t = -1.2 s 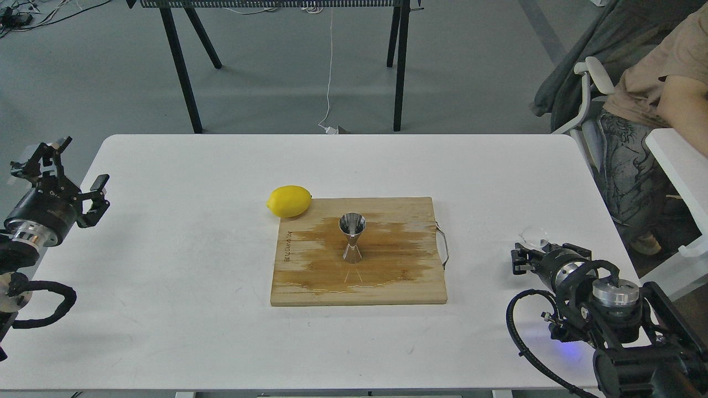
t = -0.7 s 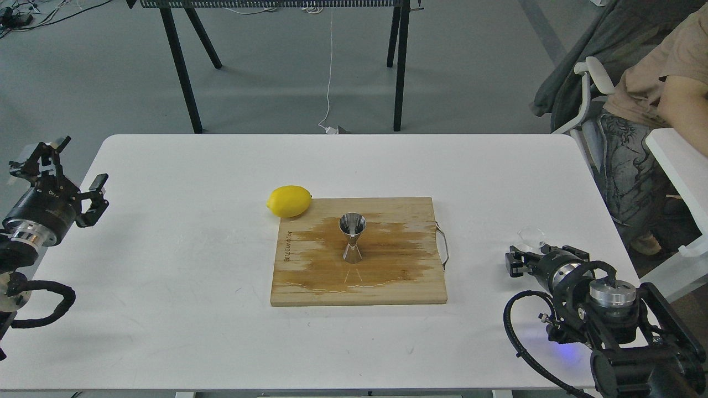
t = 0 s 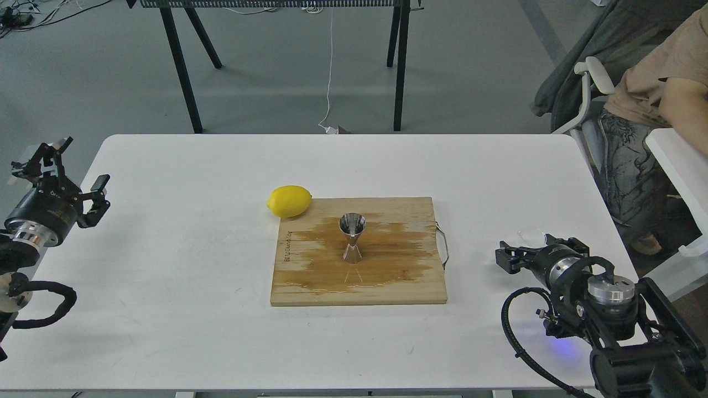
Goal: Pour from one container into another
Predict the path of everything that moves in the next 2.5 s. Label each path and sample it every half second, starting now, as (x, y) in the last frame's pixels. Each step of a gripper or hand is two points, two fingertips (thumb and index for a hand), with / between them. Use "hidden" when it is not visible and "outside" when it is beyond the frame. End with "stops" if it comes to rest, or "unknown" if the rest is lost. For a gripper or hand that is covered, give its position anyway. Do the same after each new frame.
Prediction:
human hand: outside outside outside (598, 133)/(581, 142) (571, 133)/(548, 137) (554, 133)/(528, 134)
robot's left gripper: (69, 141)/(103, 175) (69, 141)/(104, 175) (72, 138)/(106, 172) (69, 110)/(106, 146) (70, 94)/(108, 131) unknown
robot's right gripper: (548, 238)/(506, 244) (560, 214)/(516, 222) (583, 177)/(535, 189) (606, 92)/(551, 118) (619, 111)/(565, 138) unknown

